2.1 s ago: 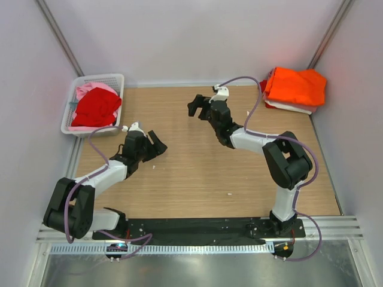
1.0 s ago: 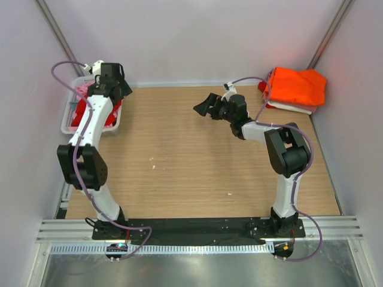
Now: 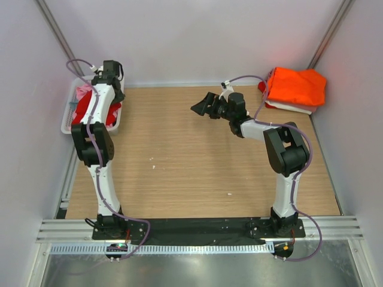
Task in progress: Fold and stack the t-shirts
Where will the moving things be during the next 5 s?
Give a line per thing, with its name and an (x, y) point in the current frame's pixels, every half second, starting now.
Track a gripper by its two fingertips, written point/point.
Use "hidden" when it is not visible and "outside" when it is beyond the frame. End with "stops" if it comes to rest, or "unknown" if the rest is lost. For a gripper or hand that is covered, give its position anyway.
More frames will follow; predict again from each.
red t-shirt: (96, 108) (96, 108) (153, 95) (153, 126) (153, 129) (153, 129) (165, 129) (202, 129) (212, 138) stops
robot's left gripper: (113, 104)/(117, 102) (117, 101)/(117, 101) (153, 50)/(155, 49) (155, 121)/(175, 123) (133, 147)/(153, 147) (119, 154)/(139, 150) (120, 153)/(140, 150) (125, 155)/(143, 151) (145, 155)/(159, 150) (161, 146)/(172, 142) (169, 144)/(169, 144)
robot's right gripper: (192, 108)/(203, 110) (192, 108)/(203, 110) (208, 108)/(220, 114) (248, 84)/(266, 92) (189, 151)/(206, 149) (175, 160)/(189, 159) (182, 156)/(182, 156) (242, 125)/(242, 125) (239, 156)/(239, 156) (239, 161)/(239, 161) (239, 161)/(239, 161)

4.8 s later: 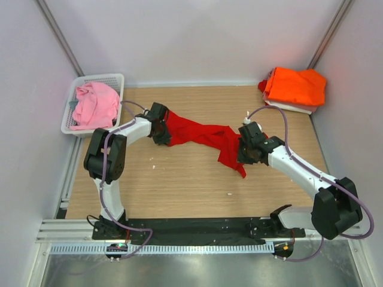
red t-shirt: (212, 138) (215, 142) (210, 155) (213, 173) (220, 156) (222, 149) (222, 149) (222, 150) (219, 151) (212, 155) (209, 156)
robot's left gripper: (168, 144)/(169, 144) (159, 124)/(159, 124) (100, 131)/(100, 131) (116, 90)/(116, 90) (128, 132)/(146, 124) (162, 155)/(178, 151) (148, 172)/(162, 167) (153, 174)/(154, 174) (145, 174)/(146, 174) (132, 187)/(139, 184) (129, 176)/(146, 172)
robot's right gripper: (239, 161)/(239, 161) (243, 141)/(243, 141) (313, 144)/(313, 144) (280, 77)/(280, 77) (237, 113)/(257, 116) (239, 127)/(258, 132) (239, 133)/(259, 139) (241, 132)/(260, 138) (244, 134)/(264, 140) (238, 135)/(255, 140) (230, 126)/(242, 130)

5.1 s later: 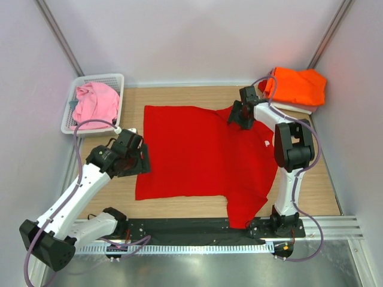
robot's left gripper: (132, 172)/(149, 170) (135, 169)/(152, 166) (135, 169)/(151, 167) (135, 169)/(151, 166) (135, 169)/(151, 166) (135, 168)/(151, 166) (135, 168)/(151, 166) (135, 168)/(151, 166) (134, 168)/(150, 166) (142, 190)/(156, 186) (138, 197)/(151, 190)
robot's right gripper: (229, 124)/(240, 128) (232, 127)/(242, 131) (232, 125)/(241, 129) (231, 126)/(239, 129) (230, 126)/(238, 129) (233, 126)/(236, 127) (231, 116)/(231, 116) (213, 87)/(218, 88) (216, 90)/(231, 92) (225, 156)/(243, 160) (237, 210)/(256, 214)

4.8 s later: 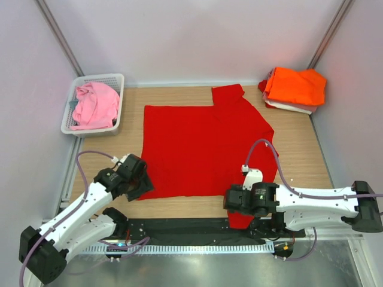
red t-shirt: (209, 154) (209, 154) (209, 154) (209, 154) (209, 152) (209, 146) (209, 139) (208, 135) (207, 132) stops
robot's left gripper: (141, 195)/(153, 188) (138, 199)/(150, 193) (150, 193)/(150, 193) (156, 187)/(156, 187) (153, 188)/(153, 188) (149, 181)/(149, 181) (147, 164)/(147, 164) (146, 155)/(146, 155) (145, 146)/(145, 146) (129, 151)/(144, 144) (134, 169)/(148, 161)
robot's right gripper: (234, 207)/(253, 209) (234, 208)/(252, 215) (235, 209)/(254, 214) (238, 224)/(252, 226) (241, 216)/(241, 216) (237, 179)/(237, 179) (241, 146)/(241, 146) (240, 133)/(240, 133) (236, 124)/(236, 124) (240, 125)/(260, 126) (252, 158)/(269, 167)

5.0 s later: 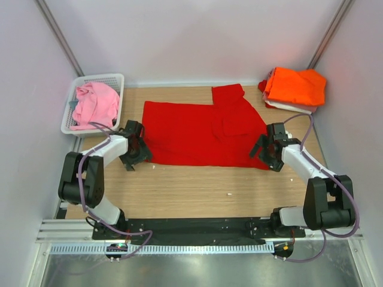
red t-shirt: (207, 132) (207, 133) (205, 140) stops
robot's left gripper: (135, 169)/(148, 161) (141, 160)/(141, 160) (134, 171)/(136, 170) (122, 157)/(138, 150) (122, 170)/(137, 164) stops
robot's right gripper: (252, 158)/(268, 168) (261, 165)/(261, 165) (264, 167)/(268, 170) (242, 137)/(250, 139) (222, 138)/(228, 139) (221, 142)/(227, 142) (225, 142)/(226, 142) (226, 131)/(228, 131) (230, 133)/(230, 133) (239, 121)/(245, 120) (230, 89)/(246, 90)

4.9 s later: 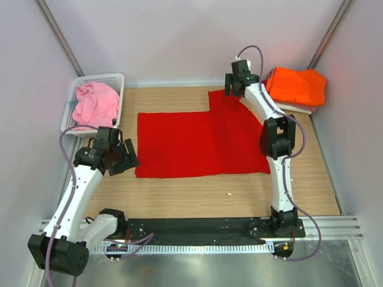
red t-shirt: (205, 140) (205, 140) (205, 140) (205, 140) (205, 139) (205, 139) (205, 139) (205, 139) (205, 139) (206, 141) (206, 149)
robot's left gripper: (125, 170)/(139, 164) (125, 170)/(139, 165) (125, 170)/(139, 164) (124, 169)/(137, 164) (131, 132)/(142, 126) (137, 120)/(146, 115) (138, 115)/(146, 110) (143, 112)/(143, 112) (143, 117)/(143, 117) (136, 122)/(136, 122) (132, 138)/(132, 138)
robot's right gripper: (230, 95)/(247, 96) (230, 90)/(244, 94) (227, 89)/(236, 91) (229, 90)/(229, 90) (234, 86)/(234, 86) (232, 83)/(232, 83) (231, 84)/(231, 84) (231, 86)/(231, 86) (228, 87)/(228, 87) (233, 88)/(233, 88) (245, 111)/(245, 111)

